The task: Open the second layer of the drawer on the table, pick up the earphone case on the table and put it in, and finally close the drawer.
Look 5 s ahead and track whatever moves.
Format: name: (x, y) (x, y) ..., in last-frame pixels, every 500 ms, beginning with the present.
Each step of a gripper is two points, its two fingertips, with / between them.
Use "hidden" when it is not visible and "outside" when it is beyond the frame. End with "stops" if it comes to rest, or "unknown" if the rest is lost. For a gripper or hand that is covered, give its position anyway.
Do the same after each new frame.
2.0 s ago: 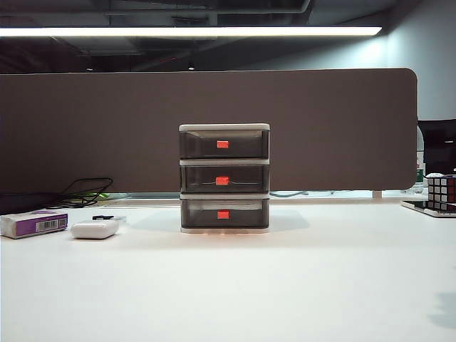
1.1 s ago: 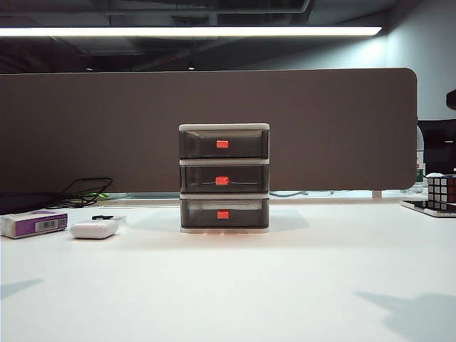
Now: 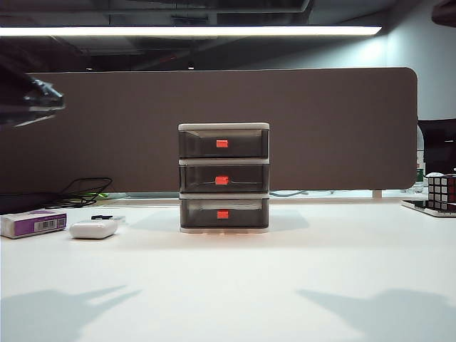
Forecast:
robot's left gripper: (55, 115)/(64, 106) (147, 147)/(174, 136) (215, 148)/(250, 137) (190, 159)/(228, 151) (197, 200)/(239, 189) (209, 179)/(256, 175) (203, 185)/(249, 180) (196, 182)/(242, 176) (209, 188)/(252, 180) (207, 188)/(236, 185) (218, 186)/(221, 185)
robot's right gripper: (432, 24)/(432, 24) (371, 39)/(371, 39) (305, 61)/(305, 61) (263, 83)/(263, 83) (235, 86)/(235, 86) (225, 97)/(225, 97) (209, 96)/(209, 96) (200, 109)/(200, 109) stops

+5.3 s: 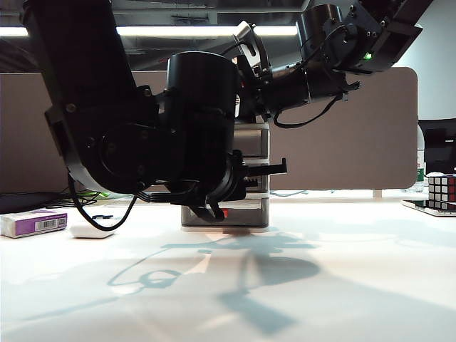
translucent drawer with red handle: (224, 179) (223, 180) (221, 183) (218, 184) stops
robot's left gripper: (216, 185)/(220, 185) (213, 189)/(217, 189) (216, 191)/(220, 191) (158, 201)/(219, 202) (118, 172)/(178, 174) (73, 124)/(113, 121) (81, 148)/(109, 142) (67, 118)/(80, 115) (81, 169)/(105, 175) (87, 192)/(94, 205) (82, 209)/(84, 224)

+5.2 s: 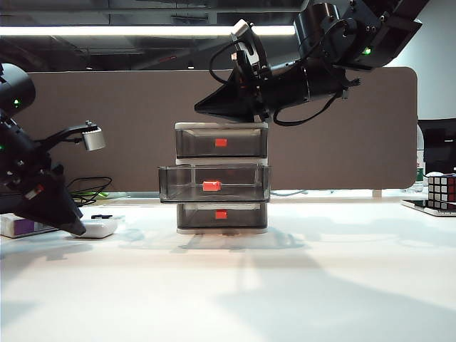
white earphone case: (94, 229) (95, 228) (100, 227) (133, 222) (152, 219) (152, 219) (152, 219) (156, 219) stops
robot's left gripper: (80, 221)/(82, 236) (90, 229)/(92, 241) (97, 231)/(97, 238) (98, 193)/(99, 196) (132, 192)/(139, 205) (146, 204)/(157, 213) (148, 217)/(159, 225) (160, 221)/(172, 231) stops

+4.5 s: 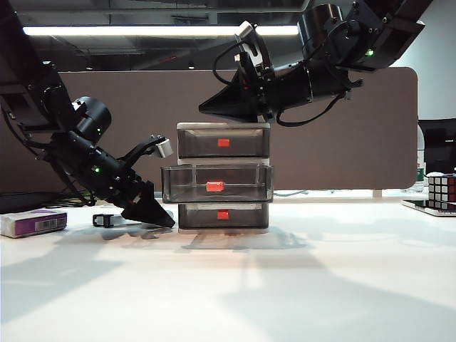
white earphone case: (157, 219) (157, 218) (146, 202) (136, 194) (131, 170) (131, 145) (162, 133) (198, 125) (205, 119) (203, 120) (207, 172)
robot's left gripper: (160, 222)/(169, 230) (159, 222)/(168, 231) (149, 210)/(158, 218) (142, 200)/(151, 205) (135, 185)/(144, 186) (139, 154)/(146, 148) (176, 142)/(180, 133) (211, 130)/(217, 122) (213, 126)/(221, 119) (212, 127)/(221, 120) (210, 133)/(222, 124)

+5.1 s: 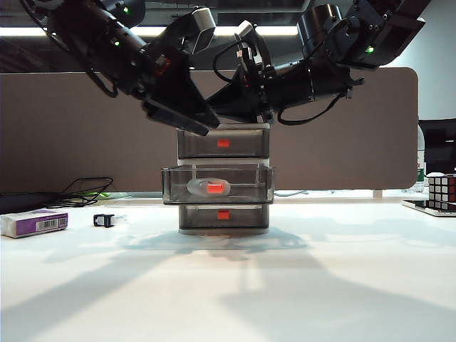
white earphone case: (209, 187) (209, 187) (209, 187) (212, 184) (215, 181) (216, 180) hidden hidden hidden hidden hidden
translucent drawer with red handle: (218, 184) (218, 184) (219, 184) (221, 182) (223, 179) stops
robot's left gripper: (208, 135)/(219, 126) (196, 131)/(196, 130) (210, 191)/(210, 191) (211, 185)/(212, 185) (207, 188)/(208, 189) (204, 176)/(205, 176) (173, 126)/(174, 127) (105, 64)/(108, 64) (17, 47)/(20, 47) (13, 102)/(16, 101) (13, 100)/(16, 100)
robot's right gripper: (200, 114)/(200, 114) (200, 114)/(200, 114) (200, 114)/(200, 114) (200, 114)/(200, 114) (199, 115)/(199, 115) (200, 116)/(200, 116) (205, 111)/(205, 111) (227, 56)/(227, 56) (315, 48)/(315, 48) (393, 93)/(393, 93) (441, 108)/(441, 108)

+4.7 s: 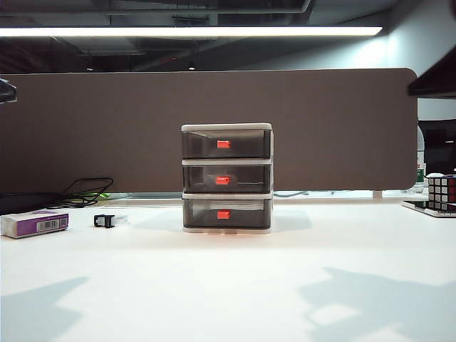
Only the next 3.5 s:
robot's left gripper: (13, 98)/(16, 98) (14, 103)/(17, 103) outside outside outside outside outside unknown
robot's right gripper: (412, 96)/(412, 96) (453, 124)/(453, 124) outside outside outside outside outside unknown

